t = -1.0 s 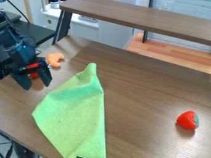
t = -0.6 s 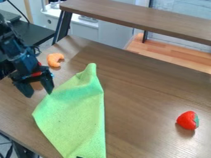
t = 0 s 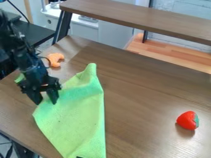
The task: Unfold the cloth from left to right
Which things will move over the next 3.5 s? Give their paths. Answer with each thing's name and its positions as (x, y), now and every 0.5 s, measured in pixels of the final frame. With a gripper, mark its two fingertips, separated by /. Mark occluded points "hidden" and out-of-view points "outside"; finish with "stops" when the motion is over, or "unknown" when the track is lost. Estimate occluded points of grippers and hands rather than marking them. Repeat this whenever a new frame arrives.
green cloth: (76, 114) (77, 114) (78, 112) (81, 111) (84, 111) (89, 111) (101, 113) (104, 113)
robot gripper: (38, 105)/(54, 104) (46, 103)/(52, 103) (58, 92)/(63, 93) (82, 90)/(87, 90) (105, 87)/(110, 86) (127, 85)/(132, 84) (140, 84)/(145, 82) (148, 92)/(156, 88)

